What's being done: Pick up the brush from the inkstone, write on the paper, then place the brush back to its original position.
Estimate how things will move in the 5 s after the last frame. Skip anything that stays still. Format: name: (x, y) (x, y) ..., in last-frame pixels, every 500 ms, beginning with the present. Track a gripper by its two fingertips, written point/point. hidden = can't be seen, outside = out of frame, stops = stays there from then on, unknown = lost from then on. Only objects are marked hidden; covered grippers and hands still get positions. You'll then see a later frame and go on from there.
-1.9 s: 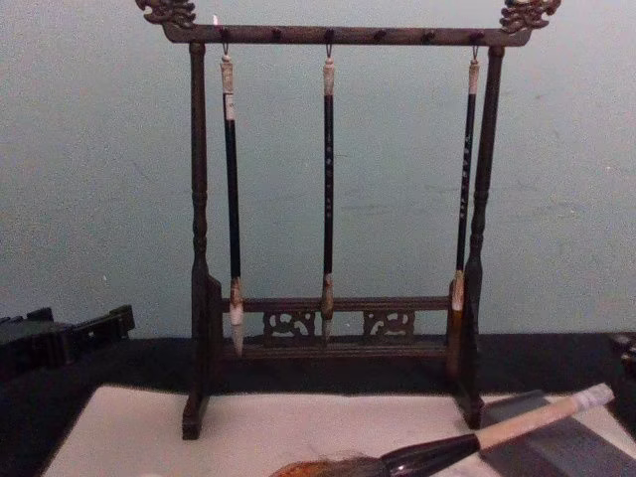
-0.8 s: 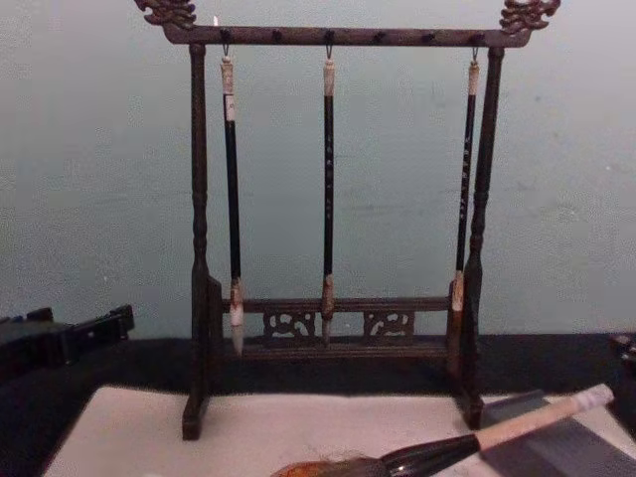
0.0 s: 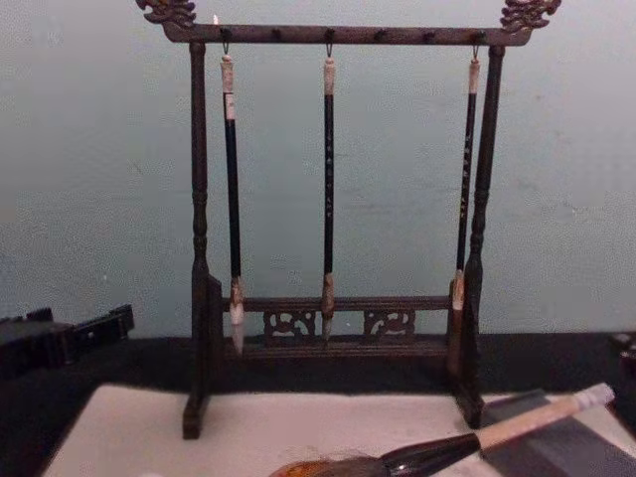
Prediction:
right gripper: (618, 343)/(634, 337) (626, 323)/(634, 325) outside outside outside outside (599, 351)/(634, 415) (589, 346)/(628, 418) (583, 340)/(620, 415) (578, 336)/(614, 411) (577, 335)/(611, 411)

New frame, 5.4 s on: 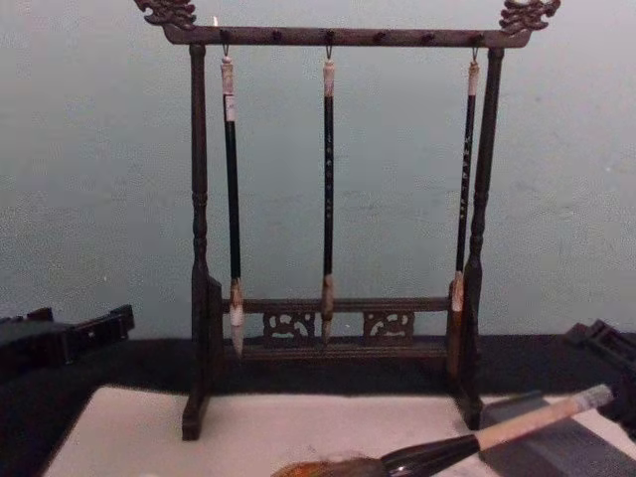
large calligraphy brush with wooden handle: (452, 448) (452, 448) (452, 448) (452, 448) (451, 447) (448, 445) (446, 435) (444, 413) (447, 389) (449, 364) (444, 354)
right gripper: (575, 335)/(609, 410) (573, 337)/(607, 412) (569, 341)/(604, 415) (577, 353)/(609, 409) (585, 365)/(608, 399) (589, 370)/(602, 389) (592, 352)/(605, 368) (590, 300)/(604, 315) (575, 234)/(589, 247) (560, 168)/(574, 179) (535, 134)/(549, 143)

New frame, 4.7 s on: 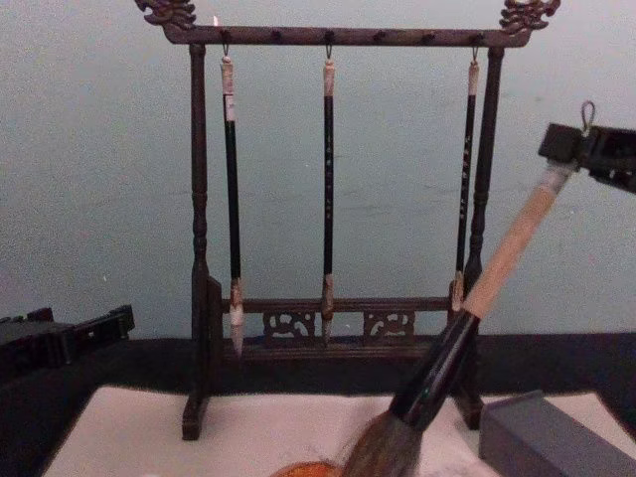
large calligraphy brush with wooden handle: (450, 355) (439, 354) (410, 390) (375, 417) (400, 421) (410, 394) (365, 389) (349, 410) (366, 435) (400, 417) (391, 381)
right gripper: (555, 142)/(568, 152) (523, 129)/(537, 137) (479, 165)/(491, 164) (433, 201)/(446, 195) (453, 214)/(465, 206) (469, 185)/(481, 180) (432, 160)/(445, 157) (413, 182)/(426, 178) (422, 227)/(435, 220) (456, 213)/(469, 208) (457, 168)/(470, 166)

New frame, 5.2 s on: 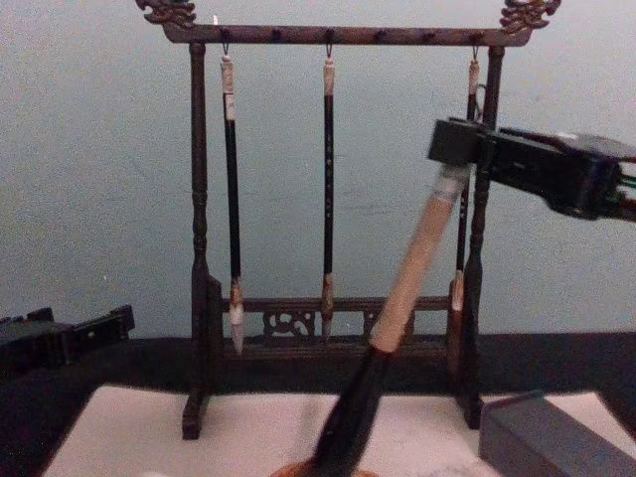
large calligraphy brush with wooden handle: (376, 362) (357, 411) (387, 417) (418, 403) (421, 339) (430, 297) (455, 329) (471, 374) (477, 413) (480, 419) (481, 421)
right gripper: (448, 141)/(461, 141) (417, 194)/(430, 189) (446, 210)/(458, 205) (481, 205)/(493, 203) (519, 145)/(532, 151) (567, 118)/(581, 131) (607, 204)/(620, 219) (621, 274)/(634, 290) (625, 316)/(634, 332) (626, 325)/(634, 341) (624, 327)/(634, 343)

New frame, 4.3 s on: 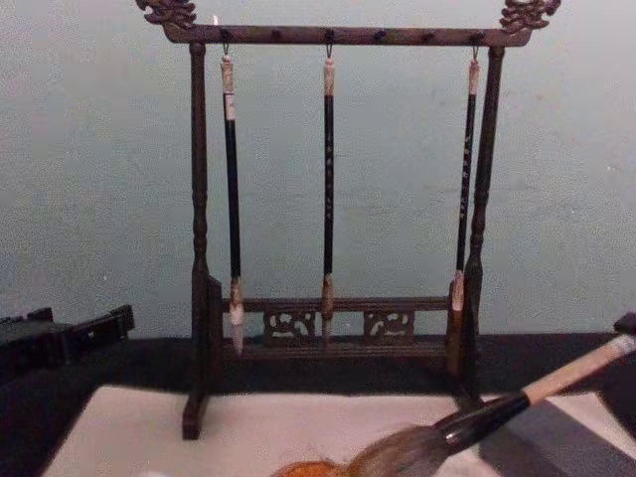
right gripper: (627, 324)/(634, 340) (625, 326)/(634, 342) (623, 328)/(634, 344) (622, 330)/(634, 349) (617, 325)/(634, 358) (608, 311)/(634, 373) (623, 299)/(634, 353) (631, 284)/(634, 326) (607, 268)/(634, 278) (549, 301)/(630, 275) (548, 300)/(628, 272)

